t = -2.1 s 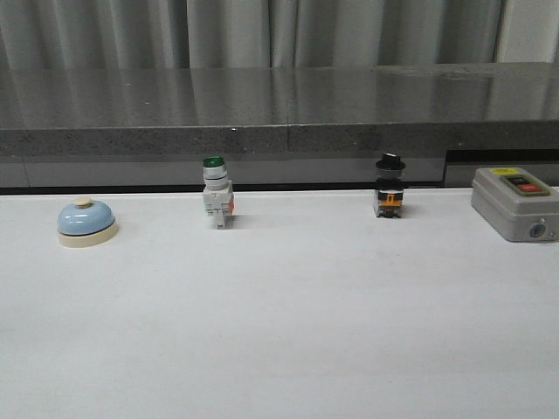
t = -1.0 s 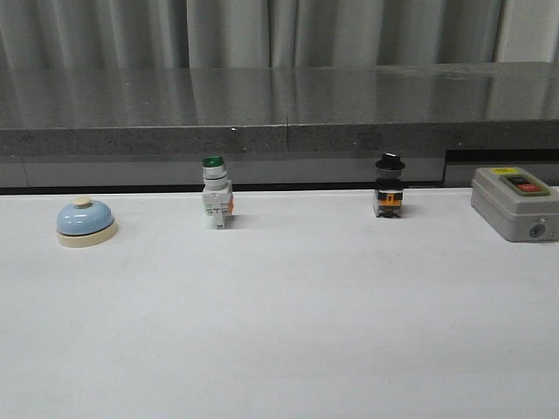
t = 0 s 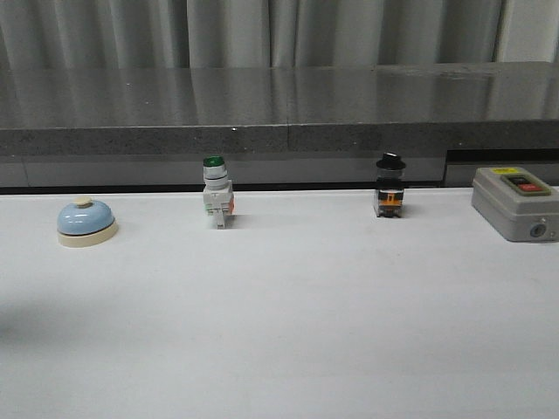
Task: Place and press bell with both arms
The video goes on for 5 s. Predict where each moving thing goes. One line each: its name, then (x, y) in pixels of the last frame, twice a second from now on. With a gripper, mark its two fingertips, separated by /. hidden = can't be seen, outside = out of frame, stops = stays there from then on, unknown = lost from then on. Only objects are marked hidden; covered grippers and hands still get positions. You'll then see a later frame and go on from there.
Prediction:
blue bell with cream base: (86, 223) (86, 223) (86, 223) (86, 223) (86, 223) (85, 212) (126, 205) (195, 207) (265, 209) (293, 218) (293, 232)
robot's left gripper: outside outside/(56, 132) (38, 192)/(96, 191) (55, 216)/(110, 214) (59, 229)/(113, 228) (68, 231)/(106, 230) (82, 163)/(120, 158) (196, 111)/(233, 108) (276, 171)/(317, 173) (274, 239)/(316, 245) (274, 239)/(320, 244)

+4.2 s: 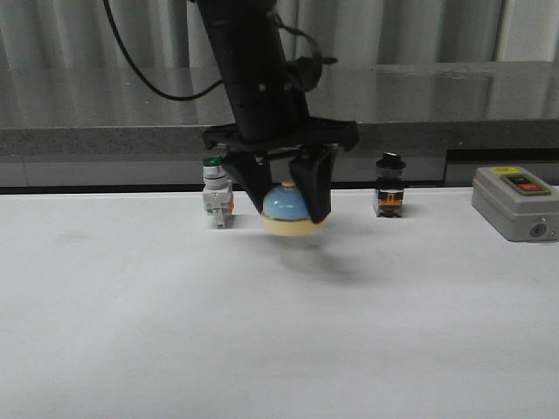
blue bell with cream base: (293, 209) (293, 224) (293, 238) (293, 250) stops
robot's left gripper: (275, 212)/(315, 217) (271, 240)/(321, 246) (284, 210)/(313, 212) (277, 120)/(278, 120) (181, 41)/(181, 41) outside outside outside outside outside outside

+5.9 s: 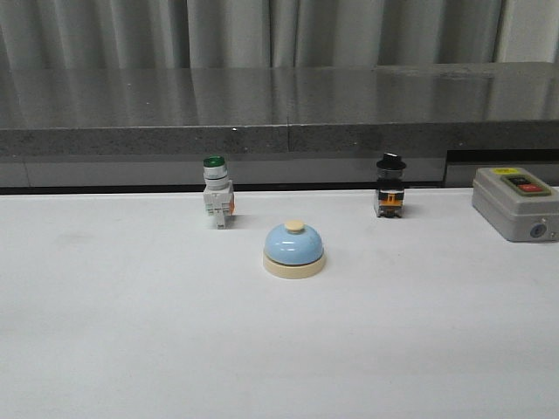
robot's right gripper: outside outside outside outside (423, 89)/(423, 89) (323, 134)/(323, 134) (295, 203)/(295, 203) (297, 222)/(297, 222) (396, 134)/(396, 134) outside outside

